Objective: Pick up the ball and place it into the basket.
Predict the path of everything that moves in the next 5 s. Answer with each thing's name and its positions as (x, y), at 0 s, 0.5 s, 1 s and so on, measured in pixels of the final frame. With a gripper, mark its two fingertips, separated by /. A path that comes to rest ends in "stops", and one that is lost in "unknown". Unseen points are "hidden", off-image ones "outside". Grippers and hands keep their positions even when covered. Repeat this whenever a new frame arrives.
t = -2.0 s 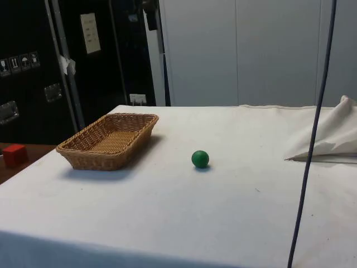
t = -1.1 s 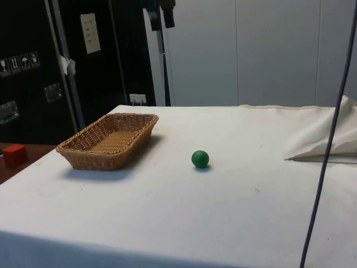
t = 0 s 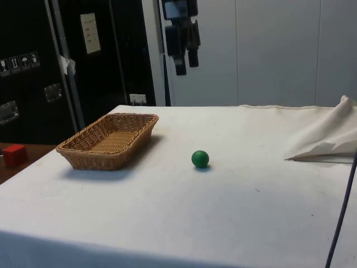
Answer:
green ball: (200, 159) (200, 159) (200, 159) (200, 159) (200, 159) (200, 159) (198, 153) (196, 146) (192, 130) (189, 105) (170, 90)
black two-finger gripper: (181, 73)/(194, 65) (192, 97)/(204, 87) (196, 114)/(206, 104) (195, 137)/(204, 123) (195, 154)/(203, 139) (196, 172)/(202, 154) (195, 164)/(200, 149) (194, 156)/(197, 145) (190, 139)/(193, 128) (186, 114)/(190, 104) (168, 102)/(171, 92)

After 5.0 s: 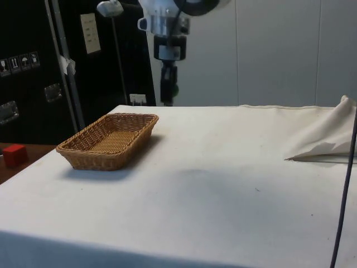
green ball: (170, 90) (148, 82) (127, 83) (110, 100) (109, 117) (112, 128) (112, 136) (117, 138) (127, 139) stops
black two-finger gripper: (168, 102)/(171, 92) (144, 93)/(150, 84) (123, 93)/(130, 84) (107, 111)/(114, 101) (105, 125)/(112, 116) (109, 137)/(115, 126) (107, 145)/(116, 130) (104, 135)/(114, 123) (107, 115)/(117, 106) (114, 95)/(124, 87) (123, 89)/(133, 80)

